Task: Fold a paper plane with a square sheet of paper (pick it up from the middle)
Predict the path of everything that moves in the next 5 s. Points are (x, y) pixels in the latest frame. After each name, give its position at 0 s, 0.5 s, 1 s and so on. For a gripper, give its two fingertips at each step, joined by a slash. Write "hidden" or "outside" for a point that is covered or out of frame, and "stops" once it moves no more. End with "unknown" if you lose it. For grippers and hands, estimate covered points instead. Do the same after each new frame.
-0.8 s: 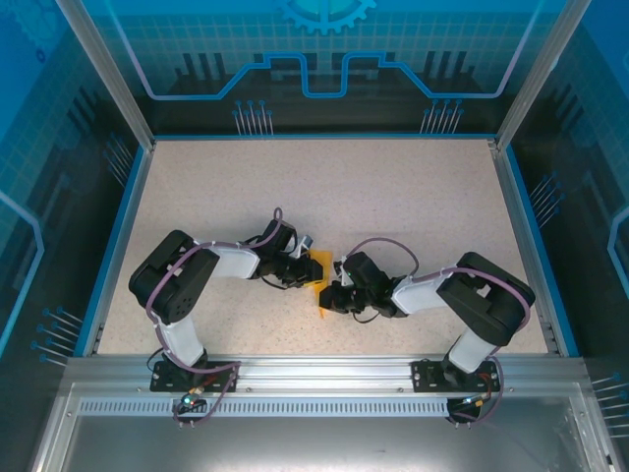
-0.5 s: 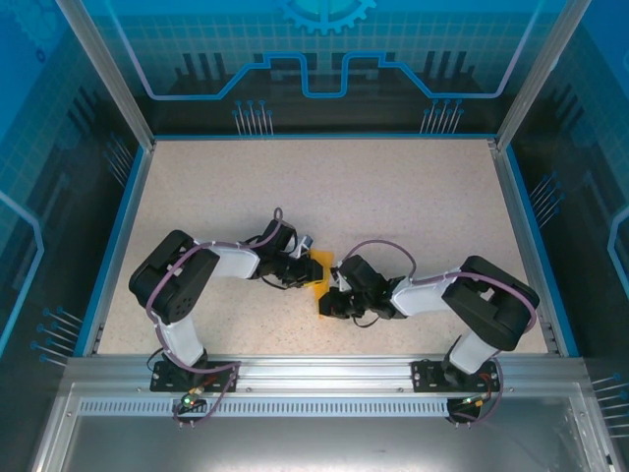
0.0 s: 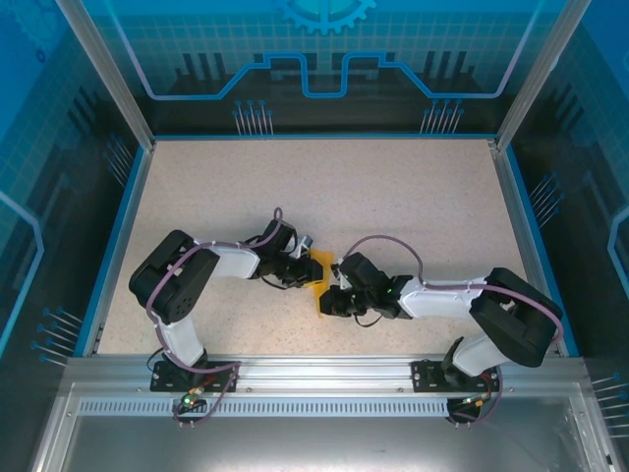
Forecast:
robot's left gripper: (319, 282)/(324, 280) (319, 282)/(324, 280) (319, 282)/(324, 279) (320, 281)/(325, 279) (320, 281)/(325, 279) (320, 281)/(325, 279) (317, 264)/(327, 261) (315, 271)/(321, 269) (317, 275)/(323, 273) (314, 273)/(321, 271) (303, 256)/(309, 254)
robot's right gripper: (320, 307)/(321, 307) (313, 310)/(315, 310) (321, 314)/(322, 314) (322, 306)/(325, 306) (314, 294)/(317, 294) (317, 294)/(319, 294) (321, 299)/(321, 299) stops

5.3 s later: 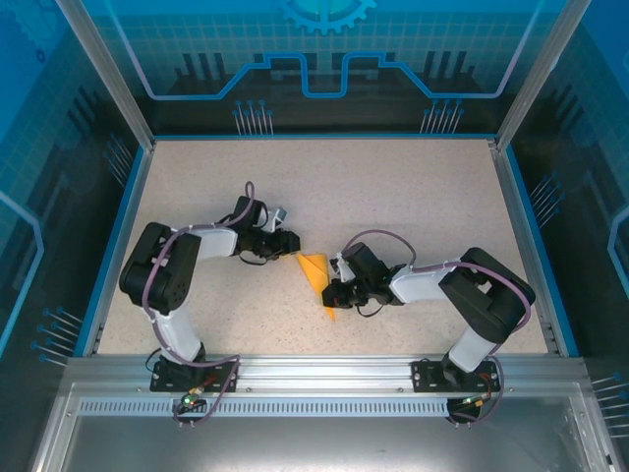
orange folded paper: (317, 277) (317, 278) (317, 279) (317, 280) (316, 278) (316, 277) (319, 266) (324, 250) stops
robot's left gripper: (295, 251)/(302, 248) (315, 257)/(321, 255) (318, 273)/(324, 271) (318, 272)/(327, 268) (287, 256)/(306, 250) (282, 270)/(301, 263) (274, 266)/(294, 259) (245, 269)/(266, 259) (220, 265)/(244, 254) (183, 245)/(213, 234) (199, 225)/(229, 221)
robot's right gripper: (323, 303)/(323, 303) (321, 302)/(321, 302) (319, 303)/(321, 303) (332, 322)/(336, 322) (339, 281)/(350, 283) (319, 286)/(330, 287) (309, 288)/(310, 288) (327, 255)/(328, 255) (323, 258)/(335, 256) (405, 214)/(444, 216) (412, 233)/(446, 230)

